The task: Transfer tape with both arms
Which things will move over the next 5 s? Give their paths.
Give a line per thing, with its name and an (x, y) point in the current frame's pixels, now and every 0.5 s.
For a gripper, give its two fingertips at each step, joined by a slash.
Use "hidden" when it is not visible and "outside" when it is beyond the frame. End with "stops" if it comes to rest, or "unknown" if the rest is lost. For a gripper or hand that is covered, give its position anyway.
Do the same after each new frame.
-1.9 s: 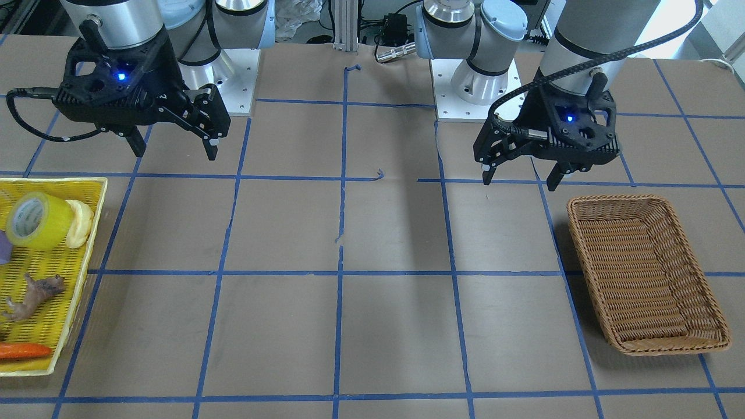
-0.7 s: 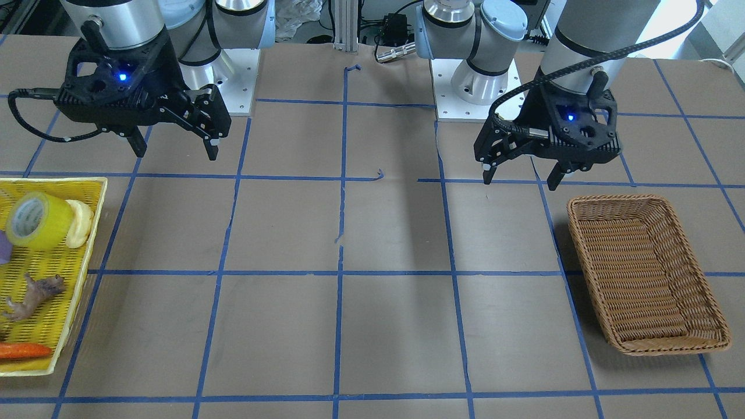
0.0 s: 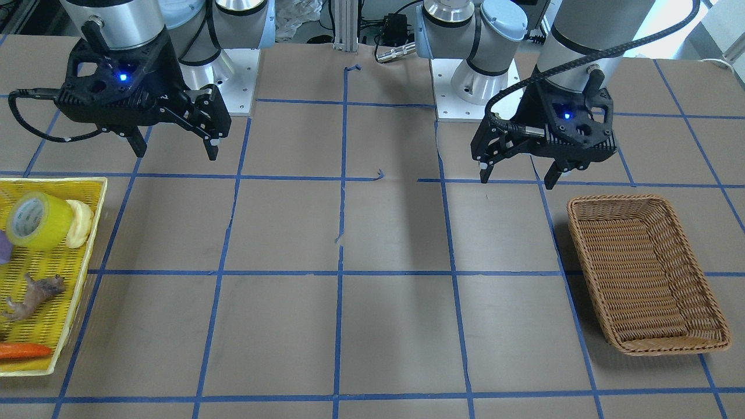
yellow tape roll: (38, 220) (38, 220) (38, 220) (38, 220) (38, 220) (38, 220) (38, 220) (33, 222) (26, 223) (28, 225) (73, 231)
robot's right gripper: (212, 156)/(147, 153) (212, 156)/(146, 153) (208, 156)/(142, 153) (131, 147)/(62, 141) (21, 137)/outside outside (40, 212)/outside (64, 198)/(33, 218) (56, 208)/(48, 213) (46, 207)/(36, 212) (125, 219)/(113, 223)

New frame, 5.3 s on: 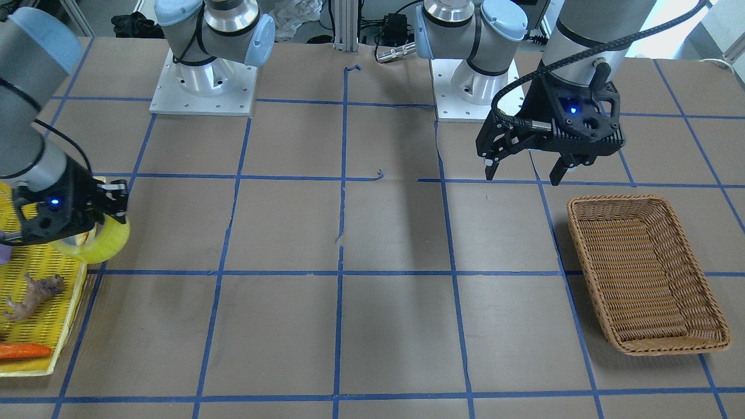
yellow tape roll: (95, 234) (193, 223) (290, 212) (338, 207) (339, 208) (340, 208) (340, 208) (340, 208) (340, 208) (346, 210) (353, 212)
robot's left gripper: (549, 182)/(491, 177) (549, 182)/(491, 177) (550, 182)/(491, 177) (549, 182)/(490, 177) (546, 181)/(488, 177) (505, 180)/(452, 175) (419, 190)/(373, 189) (389, 190)/(348, 192) (381, 206)/(343, 208) (370, 207)/(346, 208) (364, 209)/(355, 208)
robot's right gripper: (192, 221)/(181, 223) (304, 205)/(293, 204) (360, 205)/(351, 203) (365, 206)/(350, 203) (366, 208)/(325, 199) (284, 195)/(230, 187) (216, 163)/(152, 159) (212, 158)/(147, 158) stops

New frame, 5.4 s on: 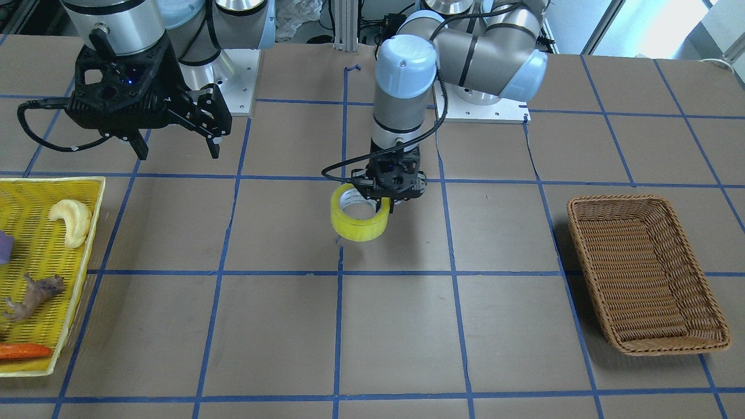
yellow tape roll: (360, 213) (452, 217) (541, 222) (598, 247) (655, 273) (653, 278) (643, 279) stops
robot's left gripper: (387, 210)/(377, 210) (488, 205)/(476, 204) (600, 234)/(589, 232) (667, 261)/(657, 260) (694, 280)/(683, 278) (675, 278)/(665, 276) (706, 272)/(660, 263) (662, 237)/(609, 236) (559, 209)/(503, 210) (528, 197)/(472, 195) (531, 167)/(475, 166)

